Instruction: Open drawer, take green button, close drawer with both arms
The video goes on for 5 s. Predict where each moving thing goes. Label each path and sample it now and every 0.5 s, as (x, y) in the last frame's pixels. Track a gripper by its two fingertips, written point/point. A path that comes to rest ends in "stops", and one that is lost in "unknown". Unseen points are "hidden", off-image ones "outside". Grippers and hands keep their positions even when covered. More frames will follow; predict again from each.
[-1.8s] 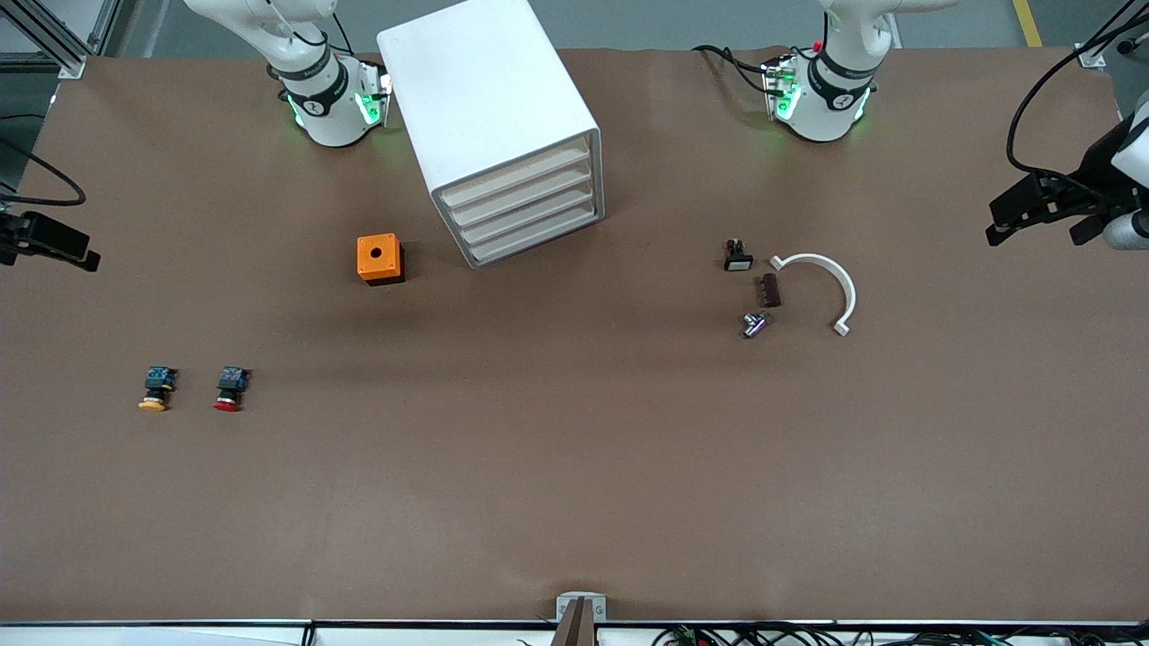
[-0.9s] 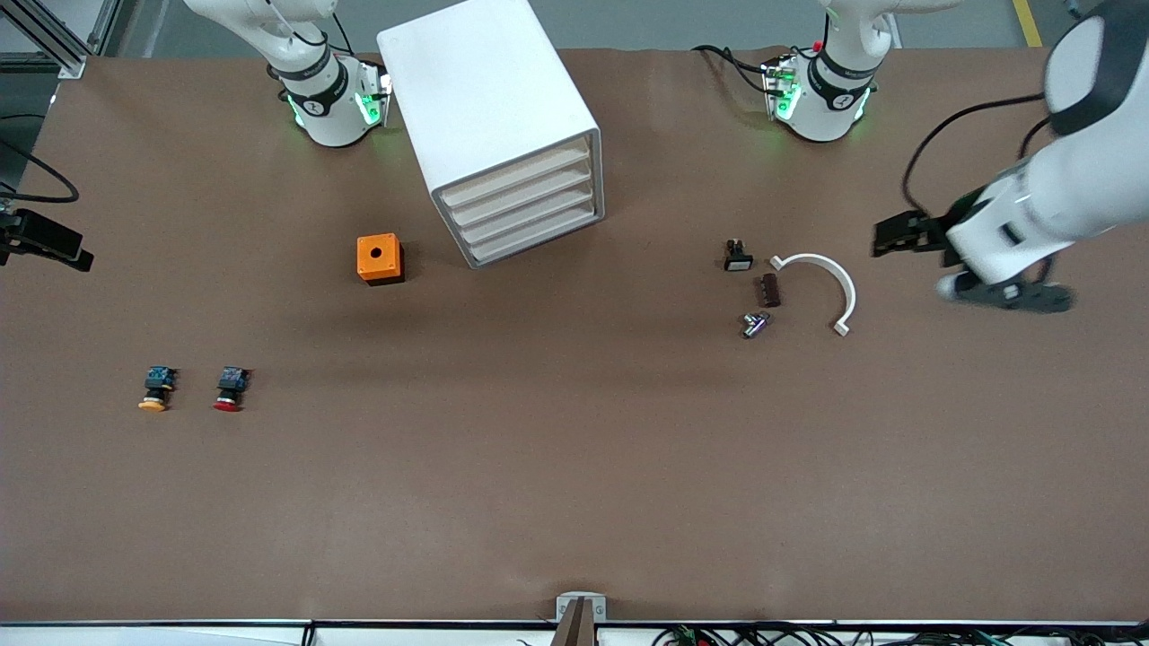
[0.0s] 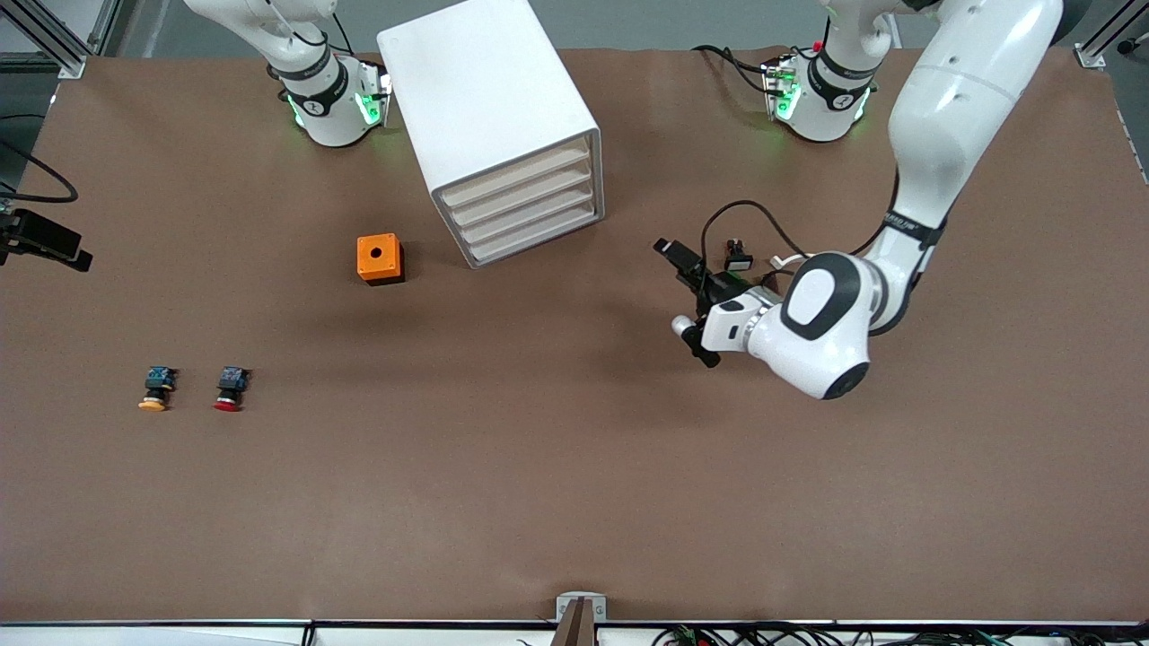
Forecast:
white drawer: (508, 179) (508, 179) (508, 179) (508, 179) (508, 179) (508, 180) (519, 201) (528, 220) (531, 226) (534, 233) (535, 235)
robot's left gripper: (655, 244)/(675, 271) (590, 232)/(597, 258) (552, 208)/(559, 233) (548, 208)/(551, 223) (538, 201)/(540, 212) (537, 207)/(538, 211) (555, 245)/(557, 249) (566, 265)/(567, 268) (573, 278)/(575, 283) (603, 305)/(616, 321) (666, 334)/(691, 353)
robot's right gripper: (7, 257)/(85, 263) (4, 257)/(83, 263) (3, 257)/(82, 263) (3, 257)/(82, 263) (3, 257)/(82, 263) (3, 257)/(82, 263) (36, 259)/(113, 262) (226, 236)/(291, 259) (415, 228)/(458, 268) (500, 236)/(527, 281) (528, 239)/(554, 281)

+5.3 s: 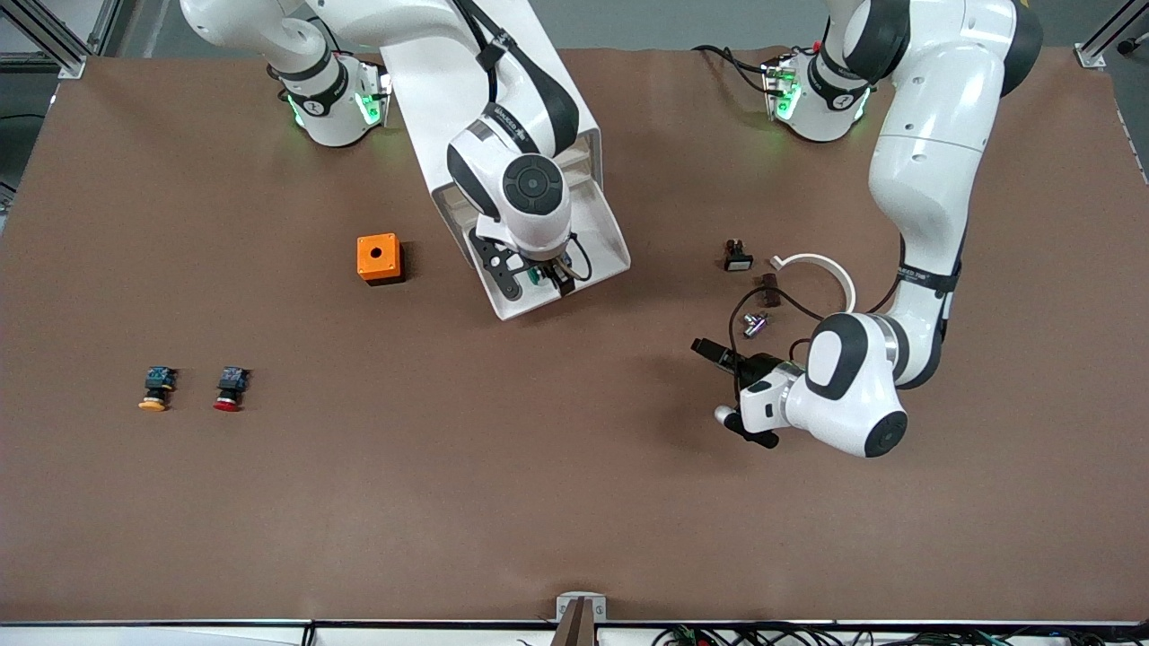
white drawer: (535, 235) (535, 235) (535, 235) (535, 235) (535, 235) (534, 234) (532, 230) (514, 193) (510, 183) stops
green button: (548, 267) (547, 269) (545, 271) (507, 267) (470, 264) (379, 280) (224, 320) (227, 370) (252, 381) (272, 386) (280, 388)
robot's left gripper: (692, 344)/(724, 362) (680, 355)/(727, 366) (672, 363)/(720, 355) (634, 351)/(678, 330) (614, 342)/(656, 319) (572, 329)/(613, 305) (550, 313)/(590, 289) (519, 278)/(558, 256) (502, 253)/(541, 231) (495, 246)/(534, 224) (515, 286)/(557, 268)
robot's right gripper: (532, 241)/(558, 282) (534, 242)/(560, 282) (541, 246)/(565, 282) (551, 258)/(563, 275) (527, 236)/(539, 257) (338, 246)/(360, 263) (206, 306)/(232, 315) (219, 354)/(242, 358) (246, 374)/(267, 377) (265, 380)/(286, 383) (273, 384)/(293, 386)

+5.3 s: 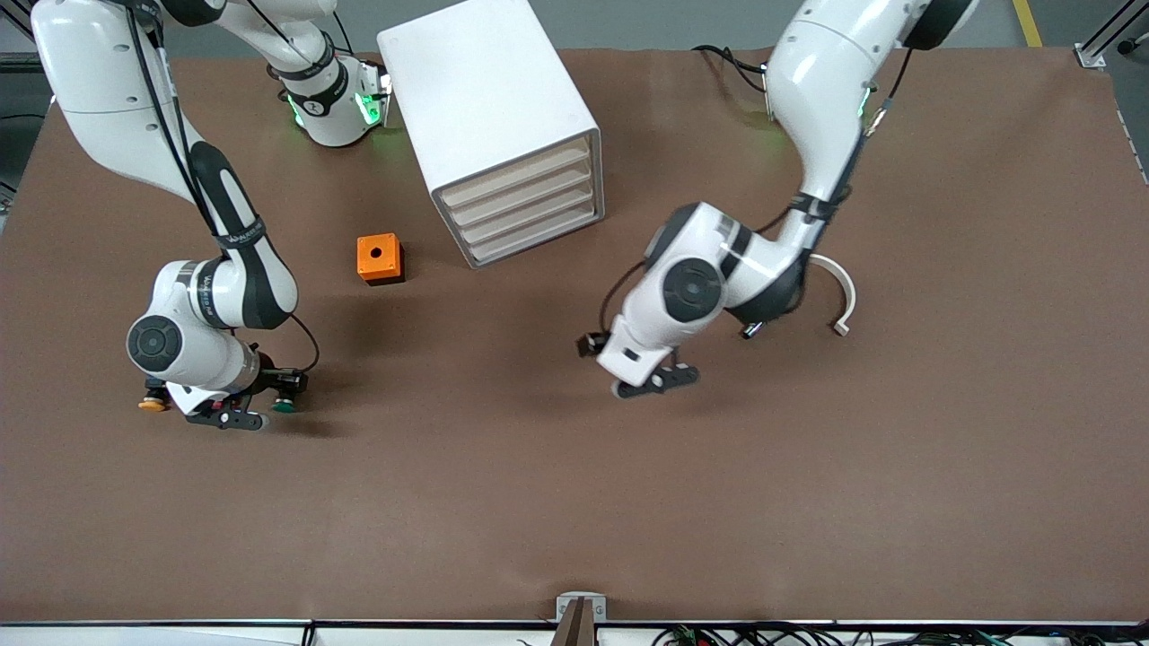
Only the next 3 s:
robot's left gripper: (589, 350)/(638, 340) (729, 408)/(781, 407) (870, 402)/(932, 407) (948, 310)/(1020, 305) (990, 237)/(1067, 229) (1003, 217)/(1081, 209) (1004, 232)/(1082, 224)
robot's right gripper: (271, 383)/(297, 386) (244, 375)/(291, 381) (181, 316)/(237, 324) (81, 245)/(147, 257) (28, 233)/(101, 246) (19, 233)/(93, 247) (19, 237)/(95, 246)

